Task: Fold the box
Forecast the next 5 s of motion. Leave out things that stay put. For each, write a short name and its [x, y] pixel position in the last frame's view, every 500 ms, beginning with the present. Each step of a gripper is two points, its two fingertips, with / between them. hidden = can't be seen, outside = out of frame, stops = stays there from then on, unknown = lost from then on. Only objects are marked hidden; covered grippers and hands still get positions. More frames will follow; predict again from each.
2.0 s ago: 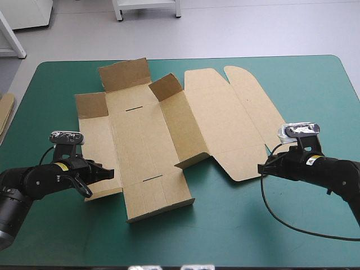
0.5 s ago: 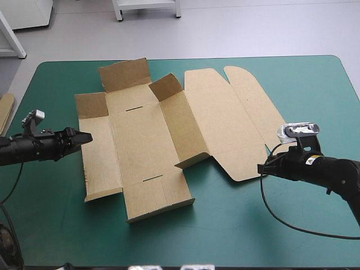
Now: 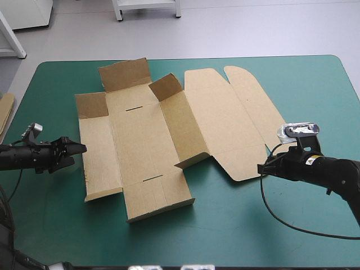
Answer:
brown cardboard box: [173, 132] [173, 132] [174, 132] [176, 131] [177, 129] [183, 123] [189, 130] [182, 143] [181, 160] [178, 164] [178, 166]
left gripper: [87, 148]/[75, 161] [93, 148]/[84, 160] [109, 147]/[100, 157] [111, 144]/[105, 151] [108, 142]/[105, 146] [113, 123]/[111, 125] [115, 115]/[112, 116] [108, 112]/[105, 112] [116, 112]/[113, 110] [127, 108]/[125, 106] [139, 109]/[137, 106]

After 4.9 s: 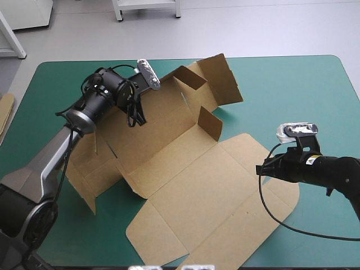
brown cardboard box: [178, 166] [177, 167] [175, 168] [173, 170] [168, 176] [166, 179] stops
left gripper: [138, 109]/[136, 106] [142, 109]/[140, 106] [146, 110]/[144, 107] [149, 112]/[147, 108] [147, 114]/[146, 111] [147, 116]/[145, 113] stops
right gripper: [256, 168]/[256, 172] [257, 170]/[258, 175] [258, 173]/[259, 178] [258, 172]/[259, 177] [254, 165]/[255, 170] [247, 147]/[248, 152] [237, 118]/[237, 122] [226, 89]/[227, 93] [220, 78]/[220, 82] [218, 87]/[219, 91] [218, 97]/[220, 101]

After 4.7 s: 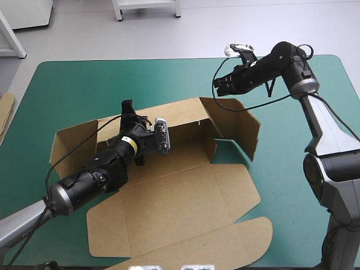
brown cardboard box: [166, 181] [164, 180] [162, 180] stops
right gripper: [217, 90]/[218, 94] [219, 101]/[220, 105] [220, 113]/[221, 117] [214, 127]/[215, 134] [213, 135]/[214, 136] [207, 141]/[216, 133] [199, 145]/[211, 135] [191, 143]/[206, 133] [192, 135]/[206, 130] [196, 135]/[205, 131] [199, 135]/[204, 132]

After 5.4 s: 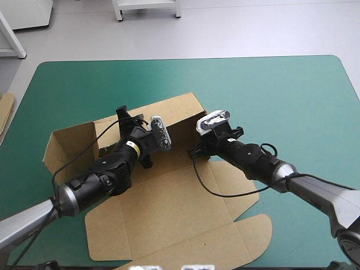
brown cardboard box: [159, 182] [161, 184] [162, 183] [168, 178] [178, 176] [187, 174] [196, 172] [201, 171] [204, 169] [206, 168] [202, 160]
left gripper: [149, 129]/[142, 115] [149, 148]/[137, 125] [155, 148]/[137, 119] [159, 143]/[137, 116] [133, 125]/[115, 104] [93, 108]/[88, 104] [71, 99]/[69, 106] stops
right gripper: [199, 135]/[204, 132] [198, 136]/[203, 133] [200, 136]/[204, 133] [207, 132]/[211, 130] [218, 130]/[222, 128] [227, 129]/[231, 128] [241, 127]/[245, 126] [249, 123]/[253, 123] [247, 120]/[252, 119] [246, 116]/[251, 116] [236, 107]/[249, 108]

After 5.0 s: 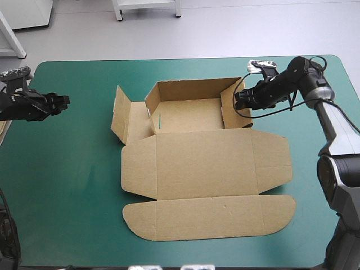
brown cardboard box: [202, 160] [202, 160] [202, 160] [202, 160] [212, 155] [211, 149] [201, 144] [194, 140] [191, 138] [193, 138] [198, 141]
left gripper: [69, 98]/[67, 106] [69, 98]/[67, 106] [69, 99]/[67, 107] [69, 100]/[67, 107] [70, 100]/[68, 108] [71, 101]/[69, 109] [74, 104]/[71, 111] [82, 105]/[78, 112] [100, 104]/[96, 110] [117, 104]/[113, 110] [132, 107]/[128, 112]
right gripper: [236, 107]/[249, 108] [231, 106]/[249, 106] [233, 109]/[249, 108] [235, 113]/[244, 112] [247, 103]/[253, 101] [252, 93]/[256, 92] [251, 83]/[256, 84] [249, 77]/[254, 78] [245, 75]/[250, 77] [243, 76]/[248, 78] [243, 80]/[248, 81]

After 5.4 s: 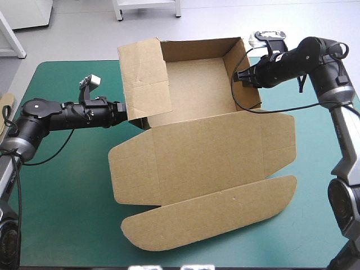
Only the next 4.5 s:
brown cardboard box: [201, 142] [199, 141] [217, 152] [213, 152] [210, 147] [207, 129] [198, 120] [201, 123] [204, 125] [207, 128]
left gripper: [142, 109]/[139, 114] [141, 103]/[138, 107] [136, 104]/[135, 108] [136, 93]/[135, 97] [121, 83]/[120, 87] [74, 81]/[74, 85] [86, 89]/[85, 94] [105, 89]/[103, 94] [124, 89]/[122, 94] [143, 89]/[140, 94]
right gripper: [242, 83]/[247, 84] [241, 87]/[246, 87] [246, 92]/[251, 92] [247, 92]/[251, 92] [249, 89]/[254, 88] [259, 74]/[264, 74] [263, 62]/[268, 64] [260, 65]/[264, 66] [256, 67]/[261, 69] [253, 70]/[257, 71]

